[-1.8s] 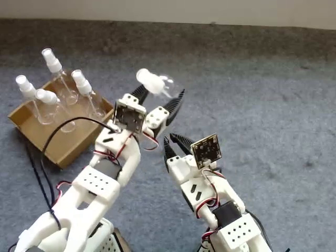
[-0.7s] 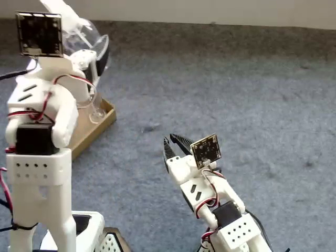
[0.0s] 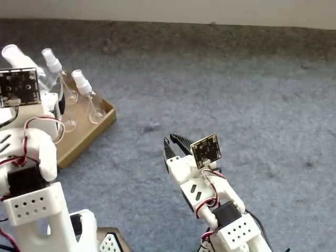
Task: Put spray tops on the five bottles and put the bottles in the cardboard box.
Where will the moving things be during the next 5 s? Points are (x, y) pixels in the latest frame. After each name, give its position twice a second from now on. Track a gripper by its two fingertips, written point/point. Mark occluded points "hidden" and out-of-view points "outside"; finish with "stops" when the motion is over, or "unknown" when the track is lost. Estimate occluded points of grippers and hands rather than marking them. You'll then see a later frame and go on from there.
clear spray bottle: (34, 79) (39, 111) (48, 122) (53, 129) (48, 126) (43, 123) (37, 121) (37, 111) (36, 117) (33, 129) (33, 133)
clear spray bottle: (56, 108) (56, 96) (56, 96) (56, 96) (56, 96) (56, 96) (56, 96) (56, 96) (55, 96) (55, 97) (58, 107)
left gripper: (24, 82)/(59, 77) (32, 111)/(60, 110) (40, 121)/(67, 120) (43, 126)/(70, 124) (37, 123)/(65, 119) (32, 120)/(61, 115) (26, 117)/(56, 110) (29, 108)/(59, 104) (28, 106)/(62, 101) (29, 114)/(63, 112) (27, 116)/(64, 113)

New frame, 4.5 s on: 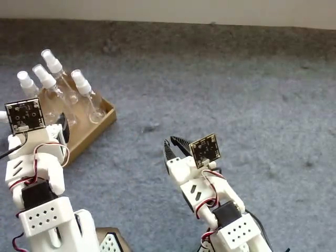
clear spray bottle: (55, 97) (58, 107) stops
left gripper: (29, 114)/(63, 112) (27, 116)/(64, 113) (34, 120)/(67, 119) (40, 124)/(71, 125) (42, 131)/(74, 132) (49, 142)/(77, 142) (63, 154)/(92, 156) (78, 159)/(103, 162) (90, 161)/(109, 165) (93, 165)/(108, 168) (99, 170)/(111, 174)

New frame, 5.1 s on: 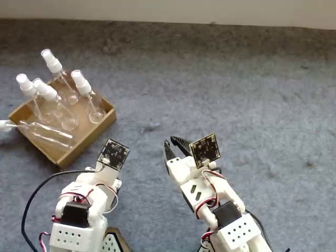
left gripper: (100, 171)/(111, 175) (99, 171)/(110, 175) (94, 171)/(106, 174) (98, 170)/(109, 174) (98, 170)/(109, 174) (95, 171)/(105, 174) (90, 174)/(99, 176) (90, 179)/(98, 180) stops
right gripper: (166, 139)/(171, 137) (183, 135)/(189, 133) (199, 143)/(205, 142) (221, 145)/(228, 146) (221, 148)/(227, 149) (225, 158)/(232, 158) (234, 167)/(240, 167) (238, 163)/(244, 163) (235, 156)/(242, 156) (229, 150)/(236, 151) (225, 155)/(231, 155)

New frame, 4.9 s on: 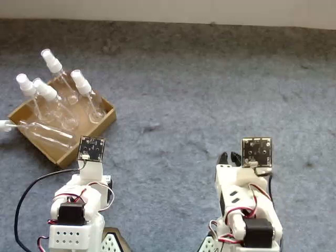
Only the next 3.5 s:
right gripper: (225, 152)/(232, 152) (224, 166)/(229, 167) (225, 176)/(230, 176) (220, 176)/(226, 176) stops

